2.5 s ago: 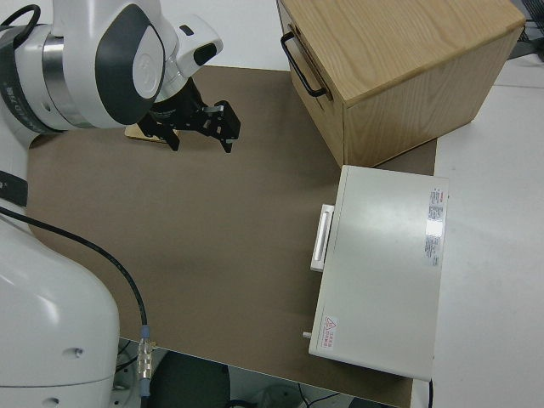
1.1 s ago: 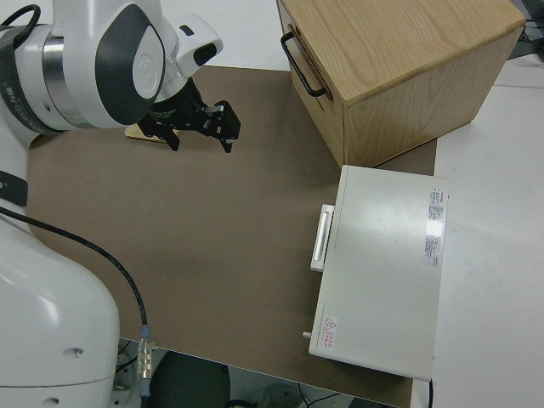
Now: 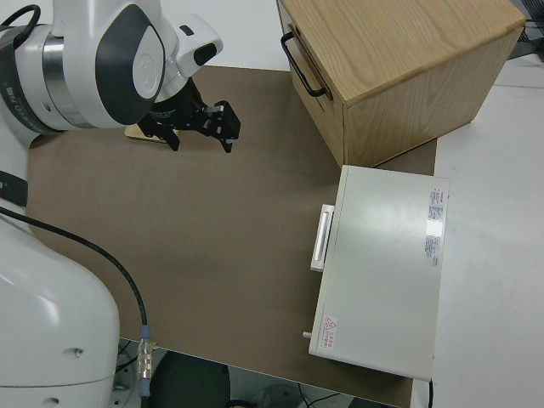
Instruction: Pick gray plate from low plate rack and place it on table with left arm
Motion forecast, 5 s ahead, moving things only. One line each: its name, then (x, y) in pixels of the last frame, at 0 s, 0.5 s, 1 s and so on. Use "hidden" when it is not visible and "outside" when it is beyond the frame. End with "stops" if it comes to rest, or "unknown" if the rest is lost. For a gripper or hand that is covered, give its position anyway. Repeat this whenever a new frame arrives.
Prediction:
gray plate: hidden hidden hidden hidden hidden hidden (10, 212) (17, 217) (22, 221) stops

